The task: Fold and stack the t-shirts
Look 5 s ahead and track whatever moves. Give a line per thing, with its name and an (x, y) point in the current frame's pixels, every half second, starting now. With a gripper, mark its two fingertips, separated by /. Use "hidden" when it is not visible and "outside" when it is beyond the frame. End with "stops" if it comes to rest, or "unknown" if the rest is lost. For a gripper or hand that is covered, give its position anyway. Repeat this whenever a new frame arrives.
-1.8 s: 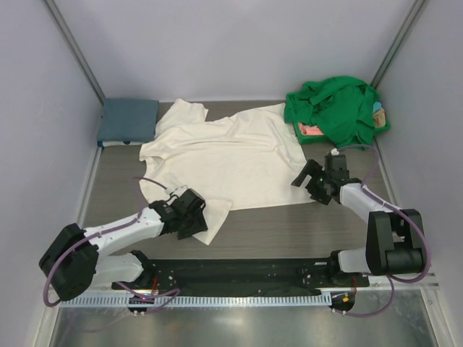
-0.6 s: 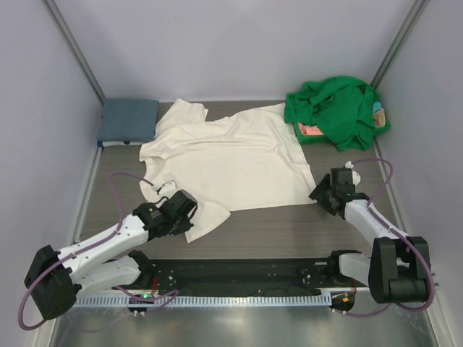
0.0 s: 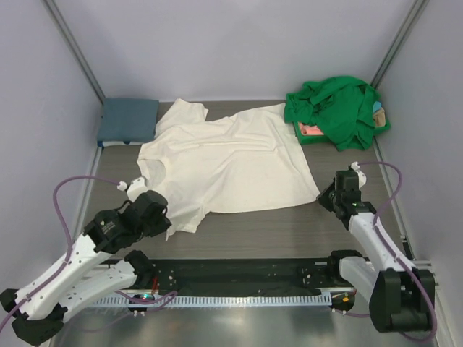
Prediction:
cream white t-shirt: (225, 165) (225, 166) (225, 156) (222, 155) (221, 155) (221, 155) (221, 155) (221, 155) (221, 142) (226, 173) (226, 182)
robot's left gripper: (169, 221)/(169, 221) (160, 219)/(160, 219) (154, 173)/(154, 172) (156, 150)/(164, 148) (142, 196)/(156, 185) (145, 220)/(156, 204) (140, 214)/(149, 198) (142, 194)/(142, 193) (123, 167)/(124, 166) (133, 208)/(133, 208) (128, 215)/(129, 214)
robot's right gripper: (319, 198)/(319, 198) (320, 197)/(320, 197) (312, 168)/(312, 168) (298, 143)/(309, 153) (303, 166)/(319, 180) (300, 169)/(312, 181) (302, 174)/(305, 177) (303, 175)/(303, 175) (321, 154)/(321, 154) (318, 198)/(318, 198) (318, 207)/(318, 208)

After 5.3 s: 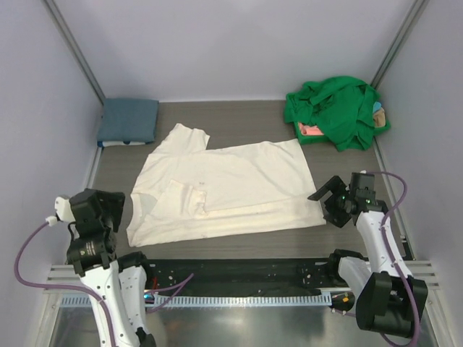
robot's left gripper: (116, 212)/(120, 193) (133, 119)/(147, 108) (177, 124)/(190, 121) (176, 129)/(188, 126) (174, 125)/(187, 123) (176, 129)/(184, 128) (180, 133)/(181, 133) (178, 131)/(179, 131) (165, 130)/(166, 130) (156, 131)/(156, 131) (156, 131)/(156, 131)
robot's right gripper: (310, 198)/(324, 216) (292, 168)/(309, 181) (282, 176)/(300, 186) (279, 177)/(297, 186) (278, 178)/(297, 187) (278, 179)/(297, 188) (280, 165)/(299, 175) (286, 132)/(300, 138) (264, 145)/(276, 148) (257, 143)/(270, 145) (264, 131)/(277, 133)

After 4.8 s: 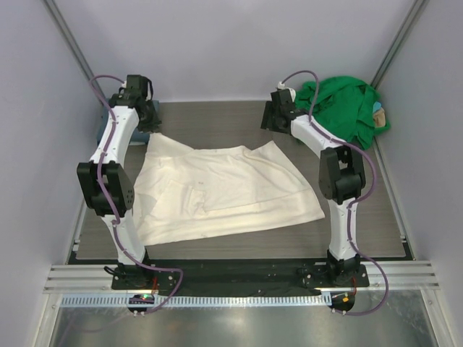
cream white t-shirt: (222, 190) (222, 190) (222, 190) (222, 190) (224, 188) (224, 187) (227, 193) (227, 202) stops
robot's left gripper: (156, 131)/(156, 131) (156, 131)/(156, 131) (156, 132)/(156, 131) (157, 132)/(157, 132) (166, 129)/(166, 129) (162, 134)/(162, 134) (154, 160)/(154, 160) (149, 180)/(149, 180) (144, 193)/(147, 191) (146, 207)/(157, 198) (166, 215)/(175, 208)
robot's right gripper: (263, 127)/(277, 130) (265, 139)/(276, 141) (269, 141)/(275, 142) (274, 141)/(274, 141) (291, 131)/(291, 131) (292, 128)/(292, 128) (304, 142)/(304, 143) (314, 152)/(314, 152) (312, 168)/(319, 174) (291, 157)/(308, 168) (273, 178)/(290, 185)

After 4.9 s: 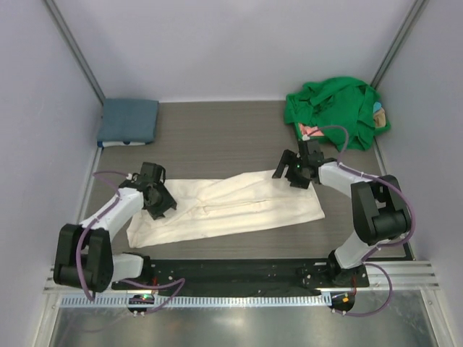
cream white t-shirt: (227, 205) (223, 200) (219, 200) (219, 199) (221, 192) (230, 175) (234, 168) (234, 168) (235, 170) (237, 173) (237, 159)
robot's left gripper: (165, 215)/(174, 208) (198, 167)/(205, 163) (209, 122)/(226, 117) (161, 178)/(180, 173) (153, 194)/(172, 190) (163, 196)/(180, 191) (184, 226)/(197, 220) (194, 235)/(204, 230) (195, 233)/(203, 229) (202, 236)/(203, 236) (211, 211)/(212, 211)
robot's right gripper: (273, 177)/(290, 184) (229, 236)/(246, 236) (223, 187)/(246, 187) (217, 159)/(237, 158) (223, 149)/(243, 147) (223, 130)/(241, 126) (237, 142)/(259, 142) (249, 227)/(267, 229) (253, 234)/(263, 236) (265, 236)/(265, 236) (270, 209)/(270, 209)

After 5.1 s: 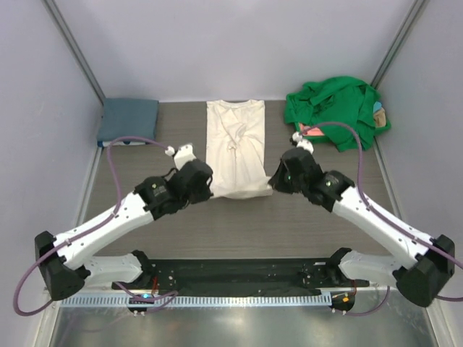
cream white t-shirt: (237, 151) (236, 148) (235, 144) (235, 144) (235, 144) (235, 144) (235, 144) (237, 145) (240, 166) (242, 189) (239, 183)
robot's left gripper: (208, 190)/(208, 190) (204, 148)/(204, 148) (205, 135)/(205, 135) (204, 132)/(214, 129) (186, 149)/(203, 141) (193, 194)/(208, 185) (206, 186)/(212, 181) (210, 182)/(210, 182) (214, 211)/(214, 211) (212, 213)/(212, 213) (205, 183)/(206, 182)
robot's right gripper: (271, 183)/(271, 183) (267, 152)/(267, 152) (263, 142)/(263, 142) (254, 128)/(268, 131) (265, 146)/(279, 152) (261, 178)/(272, 183) (264, 182)/(266, 182) (270, 182)/(271, 182) (282, 191)/(282, 191) (290, 203)/(291, 203) (281, 177)/(281, 177)

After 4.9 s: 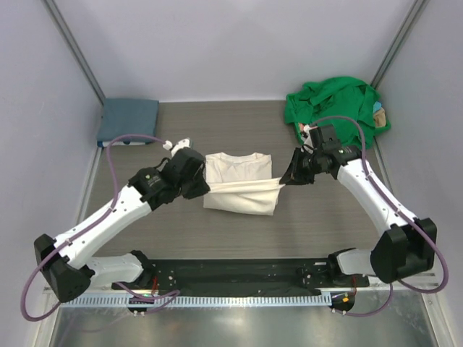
cream white t-shirt: (239, 184) (238, 179) (238, 175) (237, 172) (238, 172) (240, 173) (242, 174) (242, 174) (242, 174) (207, 151) (169, 133)
robot's left gripper: (207, 188)/(207, 188) (204, 160)/(205, 160) (208, 151)/(208, 151) (205, 135)/(218, 130) (198, 168)/(214, 162) (200, 170)/(214, 165) (210, 161)/(218, 158) (213, 158)/(217, 156) (216, 157)/(216, 157) (188, 127)/(188, 127) (157, 106)/(157, 105)
robot's right gripper: (282, 182)/(283, 182) (275, 161)/(275, 161) (273, 152)/(274, 152) (268, 134)/(281, 139) (242, 162)/(254, 165) (258, 185)/(270, 189) (258, 186)/(270, 189) (258, 186)/(270, 189) (257, 186)/(272, 189) (259, 168)/(275, 171) (257, 172)/(274, 174)

